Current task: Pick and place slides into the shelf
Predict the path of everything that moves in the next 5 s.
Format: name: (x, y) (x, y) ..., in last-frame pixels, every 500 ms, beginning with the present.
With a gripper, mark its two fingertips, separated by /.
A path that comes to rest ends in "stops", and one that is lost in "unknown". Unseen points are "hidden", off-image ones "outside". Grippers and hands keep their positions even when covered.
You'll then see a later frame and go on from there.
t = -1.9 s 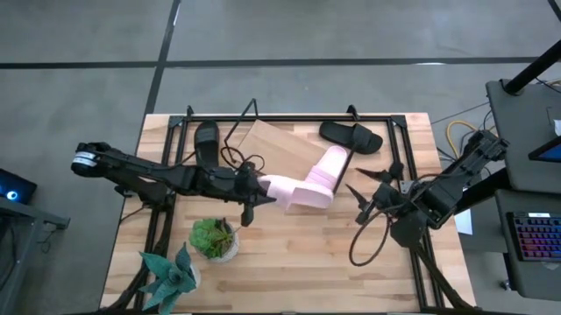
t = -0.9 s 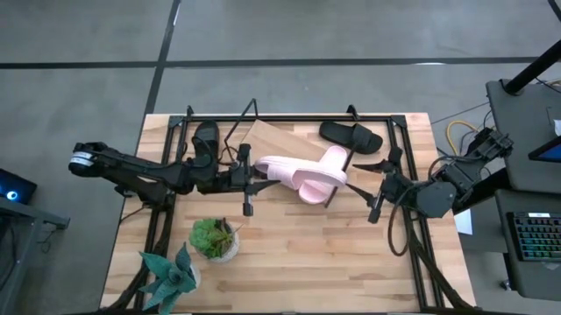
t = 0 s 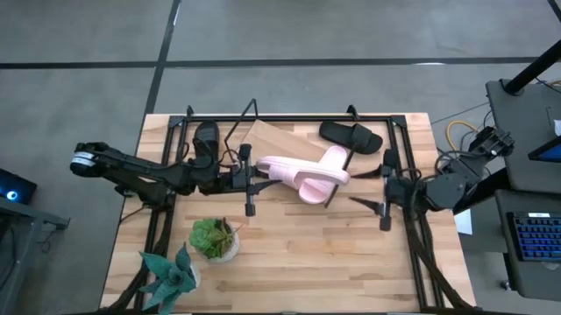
pink slide sandal: (302, 172) (302, 171) (302, 170) (303, 169) (309, 167) (317, 160) (318, 155) (318, 151) (314, 154) (313, 155) (309, 147)
robot's left gripper: (280, 177)/(280, 177) (280, 176)/(280, 176) (280, 176)/(280, 176) (280, 177)/(280, 178) (278, 170)/(280, 187) (270, 158)/(274, 177) (287, 162)/(289, 166) (292, 164)/(291, 162) (295, 168)/(294, 165) (295, 167)/(295, 167) (290, 155)/(290, 155)
robot's right gripper: (349, 195)/(350, 177) (346, 182)/(352, 162) (335, 176)/(341, 156) (336, 169)/(337, 165) (340, 164)/(341, 161) (355, 152)/(356, 149) (353, 148)/(354, 146) (350, 148)/(351, 146) (342, 152)/(343, 150) (341, 156)/(342, 154) (347, 138)/(352, 126)

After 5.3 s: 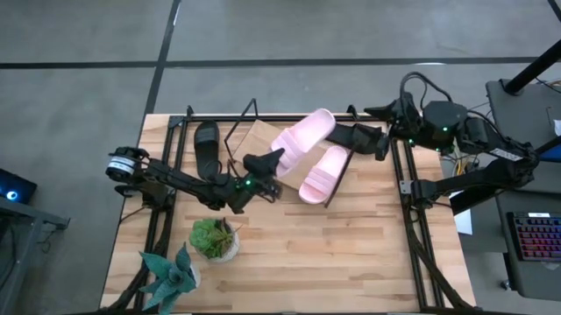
pink slide sandal: (301, 141) (295, 143) (291, 145) (295, 149) (300, 153) (302, 157) (301, 157) (298, 162) (297, 166) stops
robot's left gripper: (283, 148)/(283, 148) (279, 147)/(279, 147) (280, 151)/(280, 151) (284, 155)/(284, 155) (293, 160)/(293, 160) (296, 165)/(296, 165) (300, 167)/(300, 170) (301, 166)/(301, 175) (301, 169)/(300, 179) (302, 171)/(299, 181) (303, 176)/(298, 186)
robot's right gripper: (355, 125)/(363, 112) (355, 129)/(361, 116) (355, 130)/(362, 117) (356, 134)/(363, 120) stops

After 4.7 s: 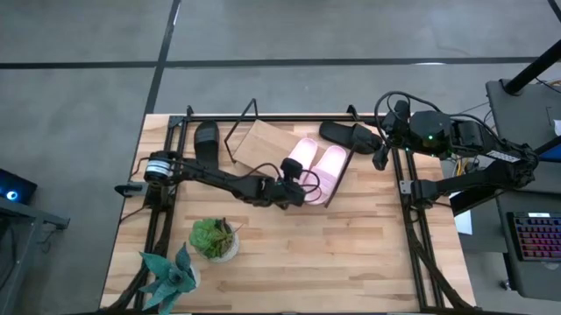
robot's left gripper: (302, 172)/(299, 182) (300, 174)/(296, 185) (297, 176)/(294, 189) (273, 165)/(273, 180) (263, 156)/(264, 171) (230, 137)/(234, 149) (205, 130)/(208, 141) stops
robot's right gripper: (357, 137)/(364, 124) (357, 137)/(364, 124) (357, 137)/(364, 124) (357, 138)/(364, 125) (354, 143)/(361, 130) (352, 141)/(360, 129) (350, 147)/(358, 135) stops

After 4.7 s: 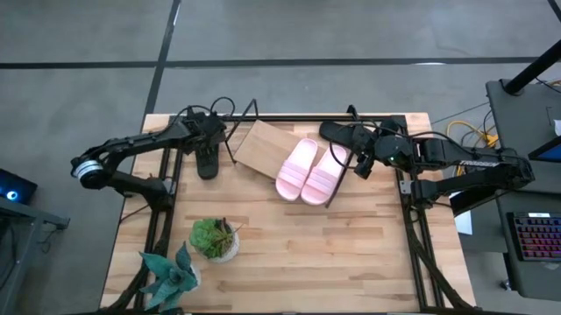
black slide sandal: (207, 151) (207, 151) (207, 151) (207, 151) (207, 151) (206, 150) (202, 145) (198, 139) (197, 129) (209, 120) (239, 122)
teal agave plant in white pot: (174, 277) (174, 276) (174, 275) (174, 273) (174, 265) (174, 260) stops
robot's left gripper: (207, 133)/(210, 143) (207, 132)/(209, 142) (205, 129)/(208, 139) (202, 136)/(204, 145) (206, 133)/(208, 142) (206, 133)/(208, 141) (204, 135)/(204, 135) (197, 128)/(197, 128) (190, 114)/(190, 114) (201, 101)/(201, 101) (232, 102)/(232, 102)

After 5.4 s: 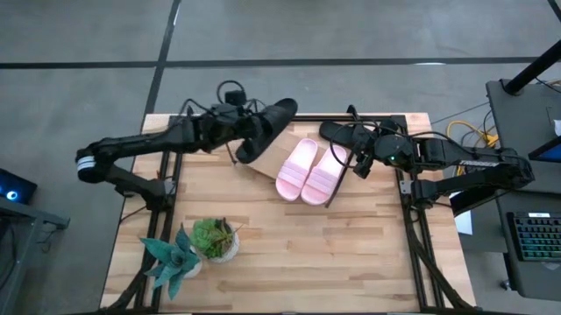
black slide sandal: (266, 130) (272, 138) (264, 136) (256, 143) stops
robot's left gripper: (263, 112)/(263, 112) (272, 121)/(272, 121) (265, 121)/(265, 121) (259, 129)/(259, 129) (256, 130)/(256, 130) (256, 126)/(256, 132) (257, 123)/(258, 137) (257, 120)/(262, 136) (252, 117)/(258, 133) stops
robot's right gripper: (350, 147)/(357, 135) (350, 147)/(357, 135) (350, 148)/(357, 136) (350, 148)/(357, 136) (350, 148)/(357, 136) (350, 148)/(357, 136) (350, 148)/(357, 136) (359, 131)/(370, 122) (369, 125)/(379, 120) (375, 131)/(386, 128) (368, 136)/(378, 137)

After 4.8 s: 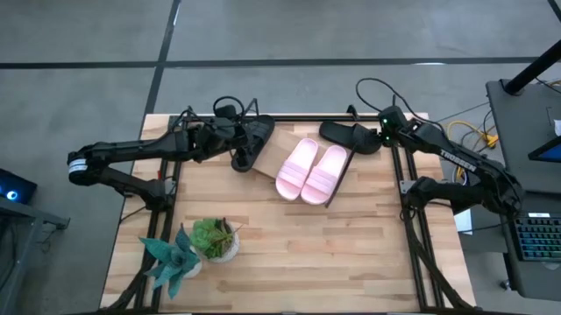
black slide sandal: (351, 137) (351, 137) (351, 137) (349, 137) (346, 134) (345, 134) (345, 134) (344, 133) (346, 132) (342, 132) (334, 134)
robot's right gripper: (369, 136)/(380, 135) (361, 137)/(370, 139) (363, 139)/(371, 142) (360, 138)/(368, 141) (355, 134)/(363, 137) (355, 131)/(362, 135) (354, 131)/(360, 136) (355, 135)/(355, 136) (357, 133)/(357, 133) (362, 115)/(362, 115) (362, 107)/(362, 107)

